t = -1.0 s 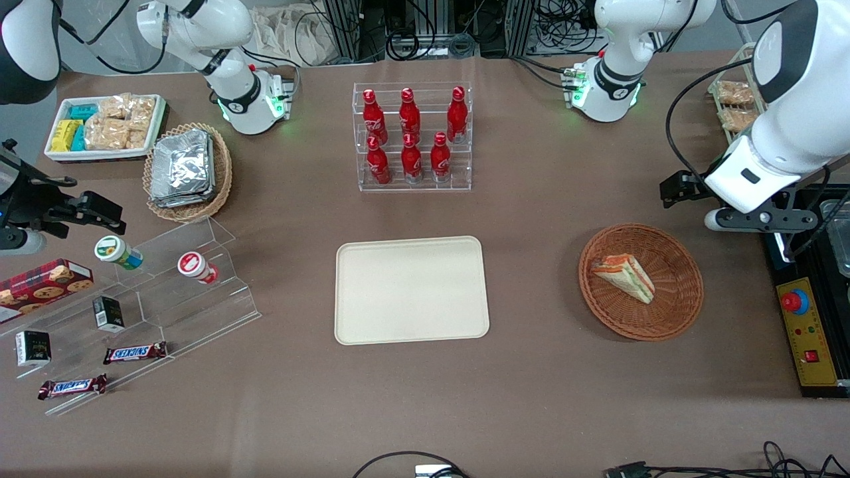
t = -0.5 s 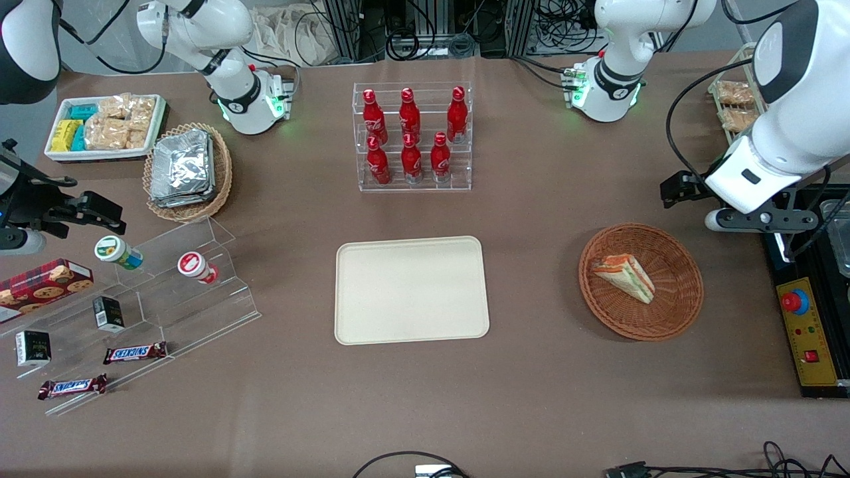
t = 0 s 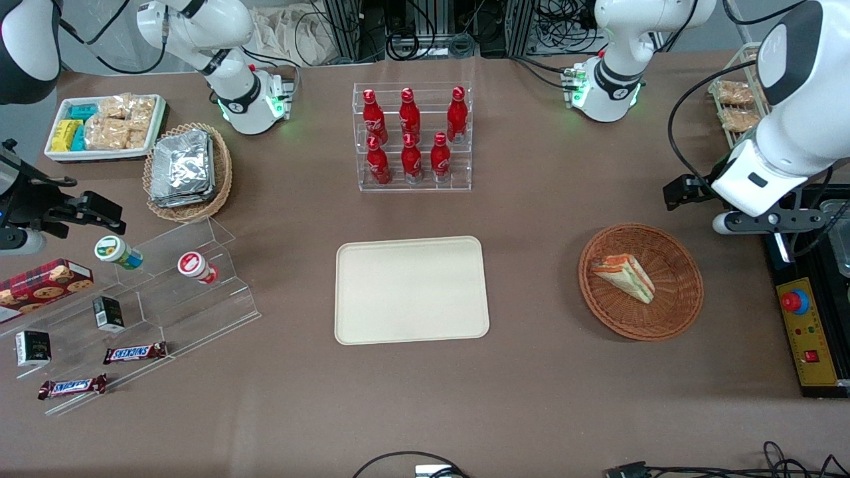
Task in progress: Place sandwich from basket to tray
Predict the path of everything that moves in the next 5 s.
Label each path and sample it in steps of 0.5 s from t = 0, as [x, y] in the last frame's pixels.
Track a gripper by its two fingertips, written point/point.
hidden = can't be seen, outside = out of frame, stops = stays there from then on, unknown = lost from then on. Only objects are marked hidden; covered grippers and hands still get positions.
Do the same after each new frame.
triangular sandwich: [626, 276] [626, 276] [626, 276] [626, 276] [626, 276] [646, 274] [667, 271] [667, 267] [648, 263] hidden hidden
gripper: [671, 206]/[723, 203] [670, 213]/[712, 191] [658, 244]/[689, 213] [640, 278]/[666, 250] [621, 286]/[644, 260] [620, 280]/[632, 268] [655, 261]/[663, 259] [680, 256]/[689, 258] [580, 251]/[589, 253] [492, 267]/[500, 268] [469, 278]/[476, 278]

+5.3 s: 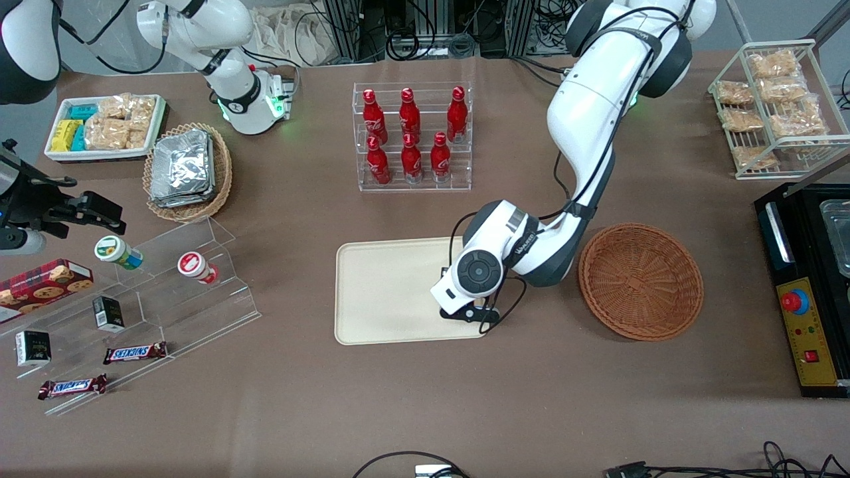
gripper: [465, 277]/[472, 278] [455, 277]/[483, 279] [457, 278]/[495, 280] [561, 252]/[610, 243] [656, 200]/[714, 195] [692, 204]/[746, 211] [681, 187]/[731, 196] [680, 189]/[732, 198] [685, 193]/[738, 197] stops

